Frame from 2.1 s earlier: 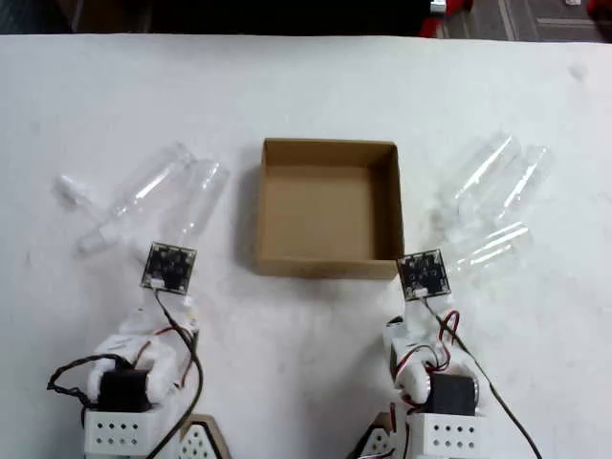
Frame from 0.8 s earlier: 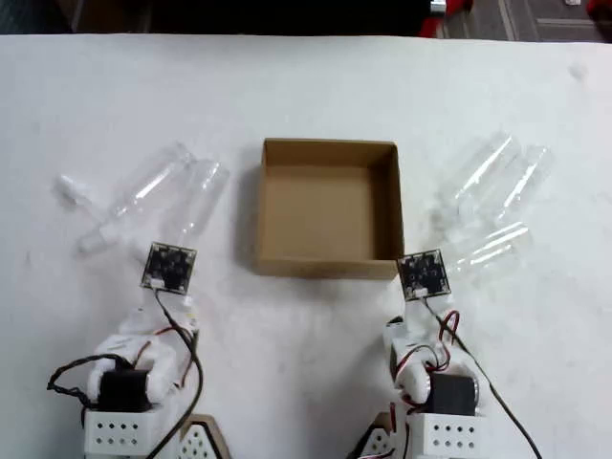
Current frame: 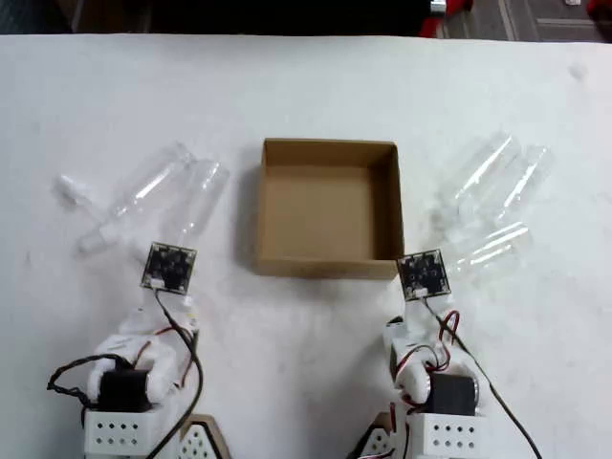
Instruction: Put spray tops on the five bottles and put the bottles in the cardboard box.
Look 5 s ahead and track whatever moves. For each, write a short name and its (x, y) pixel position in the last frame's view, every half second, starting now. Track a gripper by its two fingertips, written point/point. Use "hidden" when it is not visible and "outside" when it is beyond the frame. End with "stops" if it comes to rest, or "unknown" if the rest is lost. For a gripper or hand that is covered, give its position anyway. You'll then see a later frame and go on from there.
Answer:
left gripper: (172, 293)/(180, 294) (172, 293)/(180, 294) (172, 293)/(180, 294) (172, 293)/(180, 294) (172, 293)/(180, 294) (172, 293)/(180, 294) (158, 277)/(165, 278) (121, 239)/(130, 240) (85, 200)/(94, 202) (66, 158)/(76, 160) (63, 131)/(74, 130)
right gripper: (413, 298)/(421, 297) (413, 298)/(421, 297) (413, 298)/(421, 297) (409, 285)/(417, 284) (404, 258)/(413, 256) (404, 267)/(412, 263) (404, 275)/(411, 271) stops

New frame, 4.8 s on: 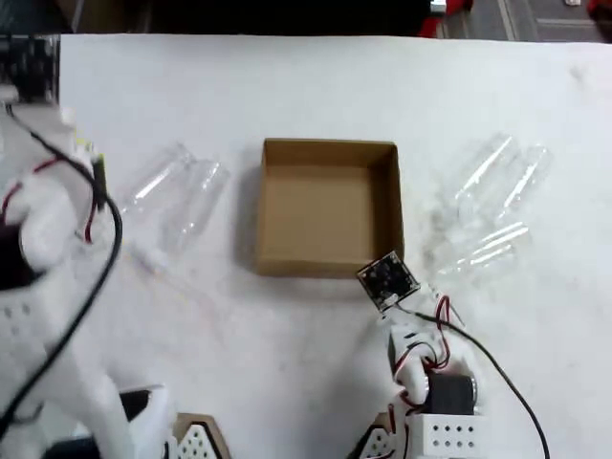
clear plastic bottle: (151, 186) (151, 186) (151, 186) (151, 186) (152, 186) (154, 186) (155, 186) (161, 187) (163, 179) (164, 175) (165, 174)
left gripper: (65, 136)/(76, 137) (59, 124)/(71, 120) (80, 175)/(88, 161) (98, 207)/(107, 184) (114, 221)/(119, 181) (116, 222)/(123, 178) (127, 216)/(133, 176) (137, 217)/(144, 177) (128, 205)/(132, 176) (124, 202)/(126, 177) (131, 208)/(133, 183)

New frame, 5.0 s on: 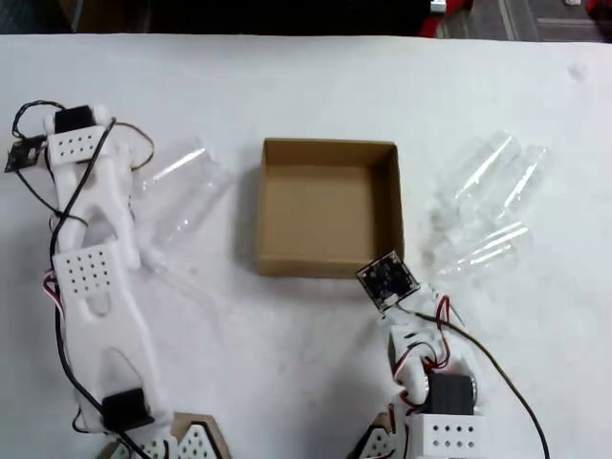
clear plastic bottle: (165, 174) (170, 175) (171, 175) (167, 172) (171, 168) (175, 164) (179, 160) (183, 157) (187, 155) (192, 161) (196, 166)
left gripper: (131, 208)/(133, 183) (133, 210)/(137, 186) (129, 208)/(135, 184) (118, 200)/(123, 177) (132, 199)/(136, 175) (146, 199)/(148, 172) (160, 198)/(161, 170) (152, 192)/(152, 166) (147, 187)/(147, 164) (152, 191)/(153, 168) (157, 194)/(160, 173)

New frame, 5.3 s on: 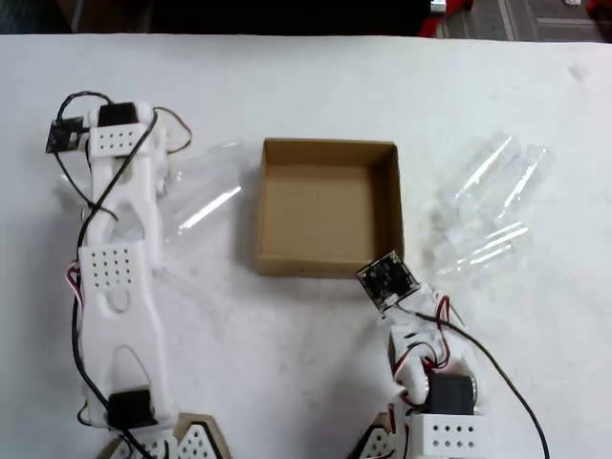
clear plastic bottle: (199, 169) (201, 149) (203, 128) (205, 107) (208, 164) (219, 207) (260, 185) (289, 160) (295, 163) (297, 159) (293, 156)
left gripper: (160, 196)/(164, 175) (166, 138)/(177, 124) (173, 81)/(190, 73) (180, 23)/(204, 22) (188, 72)/(213, 77) (203, 110)/(228, 120) (244, 104)/(265, 113) (277, 94)/(295, 101) (301, 111)/(315, 119) (304, 104)/(317, 111) (295, 100)/(308, 108)

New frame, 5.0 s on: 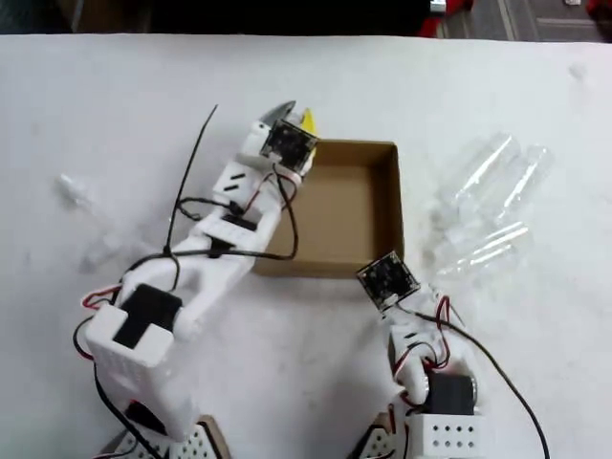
left gripper: (295, 100)/(308, 108) (295, 100)/(308, 108) (295, 100)/(308, 108) (296, 102)/(313, 110) (291, 101)/(312, 110) (252, 116)/(276, 122) (194, 143)/(220, 145) (182, 180)/(201, 180) (187, 188)/(196, 190) (189, 189)/(197, 191) (193, 190)/(201, 191)
right gripper: (404, 275)/(411, 271) (404, 275)/(411, 271) (404, 275)/(411, 271) (404, 275)/(411, 271) (404, 275)/(411, 271) (404, 275)/(411, 271) (404, 275)/(411, 271) (404, 275)/(411, 271) (405, 274)/(411, 269) (395, 259)/(401, 254) (366, 225)/(372, 220)

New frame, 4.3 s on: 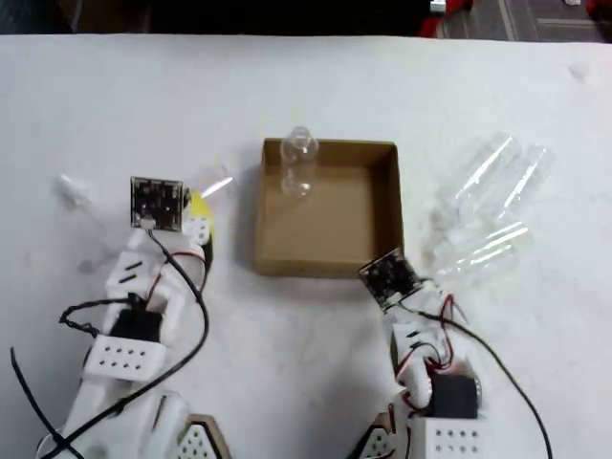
clear plastic bottle: (298, 163) (298, 163) (297, 163) (293, 161) (282, 159) (283, 160) (282, 160) (282, 160) (283, 160) (280, 164) (279, 164)
left gripper: (187, 188)/(195, 190) (192, 189)/(199, 191) (196, 190)/(203, 192) (199, 191)/(207, 192) (199, 191)/(207, 192) (199, 191)/(207, 192) (199, 192)/(207, 193) (199, 195)/(207, 196) (164, 173)/(173, 174) (127, 179)/(136, 181) (110, 203)/(119, 202)
right gripper: (406, 273)/(413, 268) (377, 239)/(384, 234) (348, 205)/(355, 200) (320, 177)/(327, 173) (309, 179)/(316, 174) (338, 178)/(345, 174) (373, 191)/(381, 188) (382, 239)/(390, 236) (387, 249)/(394, 247) (399, 246)/(406, 244) (402, 245)/(409, 243)

